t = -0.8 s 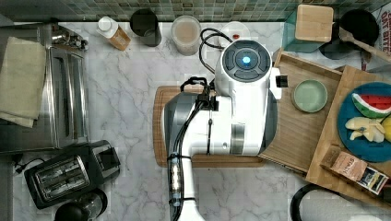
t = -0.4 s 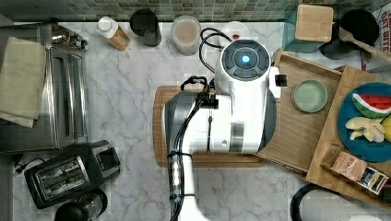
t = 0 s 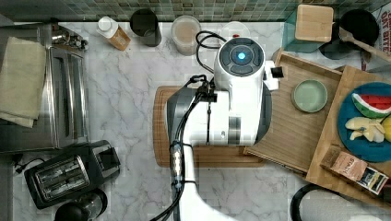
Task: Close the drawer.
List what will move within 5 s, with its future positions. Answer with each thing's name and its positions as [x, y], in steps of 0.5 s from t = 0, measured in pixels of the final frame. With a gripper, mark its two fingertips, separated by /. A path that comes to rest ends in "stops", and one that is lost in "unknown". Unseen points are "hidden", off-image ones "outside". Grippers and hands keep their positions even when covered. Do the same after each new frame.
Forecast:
wooden drawer with black handle: [296, 114] [296, 114] [296, 114] [296, 114] [296, 114] [296, 114] [298, 114] [306, 117] [324, 123] [342, 129] [352, 133]
small green bowl: [310, 96] [310, 96] [310, 96] [310, 96] [310, 96] [310, 96] [311, 96] [318, 98] [335, 104] hidden hidden
gripper: [234, 100]/[229, 96] [229, 87]/[225, 84] [223, 89]/[219, 87] [227, 87]/[222, 85] [225, 84]/[221, 82] [227, 88]/[223, 86] [231, 87]/[227, 85] [252, 95]/[248, 93] [269, 105]/[264, 104] [288, 111]/[283, 110] [305, 116]/[300, 115]

